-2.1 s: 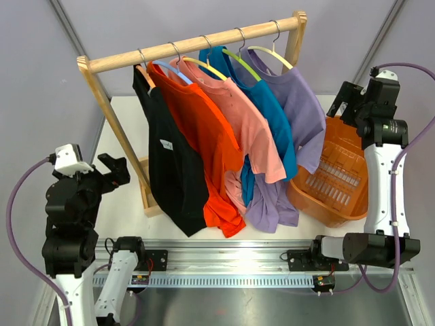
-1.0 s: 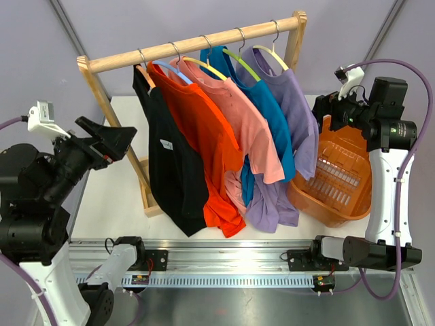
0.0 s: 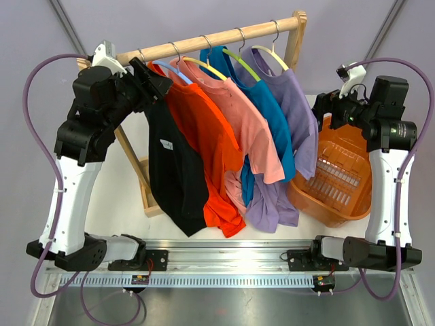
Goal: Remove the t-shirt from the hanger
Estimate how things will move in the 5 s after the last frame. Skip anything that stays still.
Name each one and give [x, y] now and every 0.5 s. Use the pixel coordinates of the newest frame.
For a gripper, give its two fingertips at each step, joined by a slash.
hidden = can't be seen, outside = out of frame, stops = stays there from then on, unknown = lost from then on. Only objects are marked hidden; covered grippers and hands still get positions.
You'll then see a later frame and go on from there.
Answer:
black t-shirt: [173, 163] [173, 159] [171, 152] [166, 152] [161, 164] [156, 177] [158, 184] [167, 190] [178, 192] [183, 195] [189, 195]
orange plastic hanger: [151, 84] [153, 82] [153, 78] [151, 84] [152, 106] [153, 128] [158, 158] [170, 178] [186, 180] [208, 176] [218, 172]
robot's left gripper: [154, 91]/[170, 80] [163, 82]/[164, 81] [161, 82]/[162, 81] [154, 82]/[155, 81] [143, 107]/[145, 107] [154, 138]/[156, 139] [163, 168]/[164, 169] [170, 190]/[170, 191] [187, 187]/[187, 188] [215, 183]/[215, 183] [223, 179]/[224, 179]
robot's right gripper: [302, 118]/[323, 108] [303, 117]/[325, 106] [303, 118]/[325, 107] [303, 118]/[325, 107] [294, 144]/[308, 125] [297, 146]/[312, 125] [295, 157]/[307, 129] [289, 171]/[293, 138] [287, 170]/[288, 137] [275, 179]/[275, 149] [255, 186]/[249, 156]

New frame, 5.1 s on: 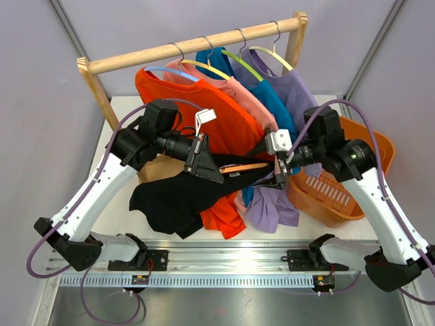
black t-shirt: [190, 195] [188, 194] [193, 193] [206, 191] [211, 191] stops
orange plastic hanger: [219, 172] [218, 170] [219, 170] [222, 166] [221, 162] [220, 162] [219, 160] [220, 160] [220, 162] [220, 163] [218, 168]
robot's left gripper: [223, 179]/[224, 179] [223, 177]/[223, 178] [215, 164]/[219, 167] [184, 146]/[201, 151] [201, 159]/[221, 157] [202, 156]/[216, 153] [203, 156]/[213, 153] [207, 155]/[212, 154] [217, 157]/[218, 157] [220, 159]/[228, 161] [185, 158]/[203, 173]
robot's right gripper: [251, 184]/[246, 156] [236, 171]/[235, 167] [237, 168]/[237, 166] [242, 166]/[242, 163] [238, 168]/[238, 166] [236, 168]/[237, 166] [235, 169]/[236, 167] [235, 168]/[236, 166] [235, 168]/[236, 166] [236, 169]/[237, 167] [233, 173]/[234, 171]

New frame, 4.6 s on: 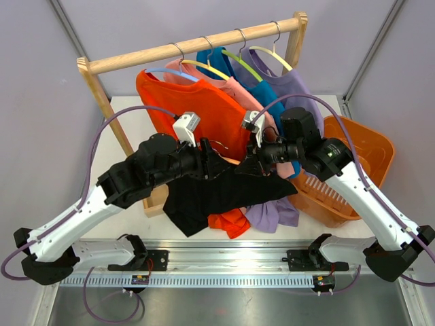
black t-shirt: [218, 191] [214, 190] [210, 194] [208, 197] [208, 199] [207, 200] [203, 202] [196, 202] [192, 202] [190, 201] [187, 198]
orange plastic hanger: [220, 164] [218, 168] [220, 180] [218, 183] [217, 186] [210, 185] [203, 184] [196, 182] [189, 180] [185, 178] [181, 176]
robot's left gripper: [218, 161]/[229, 163] [178, 158]/[196, 175] [196, 162]/[210, 188] [213, 171]/[220, 193] [218, 185]/[220, 191] [214, 187]/[215, 190] [198, 190]/[199, 192] [197, 185]/[199, 187] [188, 186]/[190, 187] [187, 184]/[189, 185] [188, 180]/[190, 182]
robot's right gripper: [236, 169]/[236, 168] [233, 173]/[234, 171] [238, 185]/[238, 182] [237, 187]/[236, 185] [235, 187]/[234, 185] [230, 184]/[229, 181] [229, 166]/[228, 149] [242, 164]/[245, 156] [226, 162]/[234, 158] [218, 150]/[227, 148] [222, 140]/[222, 140]

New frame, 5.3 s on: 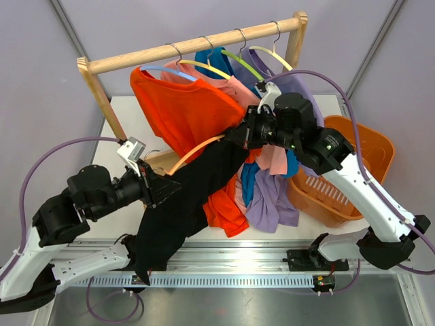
black t-shirt: [184, 198] [184, 197] [177, 199] [156, 212] [150, 229] [171, 212] [186, 190] [192, 198] [194, 199] stops
orange plastic hanger: [176, 178] [175, 178] [167, 177] [141, 179] [154, 183] [178, 164] [200, 141] [220, 152] [224, 159] [227, 164] [228, 162]
robot's left gripper: [178, 182]/[180, 184] [179, 184]/[181, 186] [175, 180]/[177, 183] [161, 181]/[163, 184] [149, 189]/[150, 192] [179, 175]/[181, 178] [191, 131]/[193, 135] [211, 158]/[212, 161] [219, 163]/[219, 166] [218, 165]/[218, 169] [219, 162]/[219, 165]
robot's right gripper: [228, 136]/[228, 136] [242, 132]/[242, 132] [247, 132]/[247, 132] [262, 122]/[262, 122] [274, 129]/[274, 129] [266, 145]/[266, 145] [269, 150]/[269, 150] [273, 160]/[273, 160] [250, 177]/[246, 160] [242, 168]/[237, 149] [235, 162]/[234, 160]

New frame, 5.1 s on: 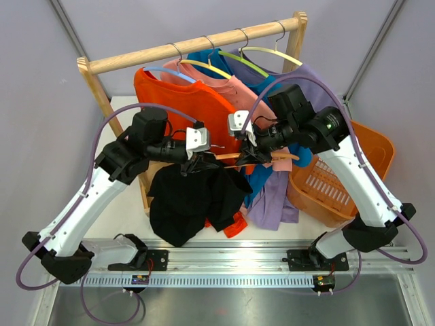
orange plastic hanger: [228, 161] [243, 165] [237, 160] [234, 159] [235, 159] [243, 162] [255, 169] [255, 160] [252, 158] [244, 166] [235, 177]
robot's left gripper: [219, 161]/[219, 165] [196, 138]/[210, 159] [188, 146]/[208, 153] [210, 155]/[230, 156] [217, 152]/[218, 152] [192, 158]/[192, 158] [174, 161]/[174, 161] [181, 171]/[181, 171] [177, 174]/[196, 189] [174, 156]/[185, 189] [198, 171]/[199, 197]
robot's right gripper: [235, 162]/[235, 160] [252, 168]/[252, 165] [245, 161]/[246, 160] [242, 160]/[243, 158] [241, 160]/[242, 158] [253, 165]/[253, 163] [269, 175]/[269, 172] [269, 165]/[269, 162] [263, 160]/[263, 158] [262, 165]/[262, 163] [255, 173]/[254, 171]

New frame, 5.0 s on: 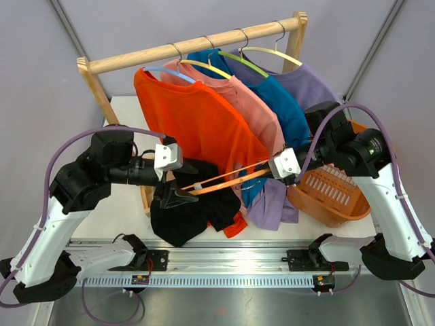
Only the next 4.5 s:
orange plastic hanger: [235, 177] [234, 180] [234, 187] [235, 189] [234, 190] [224, 187] [208, 179] [172, 159] [150, 146] [146, 145]
robot's left gripper: [198, 173]/[199, 198] [211, 189]/[209, 205] [215, 204]/[212, 214] [216, 214]/[214, 219] [214, 218]/[214, 218] [202, 222]/[202, 223] [187, 220]/[187, 221] [165, 203]/[165, 204] [157, 189]/[157, 190] [161, 183]/[161, 183]
robot's right gripper: [255, 174]/[254, 172] [254, 176]/[253, 174] [256, 182]/[255, 180] [257, 185]/[255, 183] [258, 191]/[256, 185] [266, 188]/[261, 156] [269, 122]/[291, 83] [270, 96]/[300, 69] [265, 101]/[294, 75] [261, 105]/[288, 81]

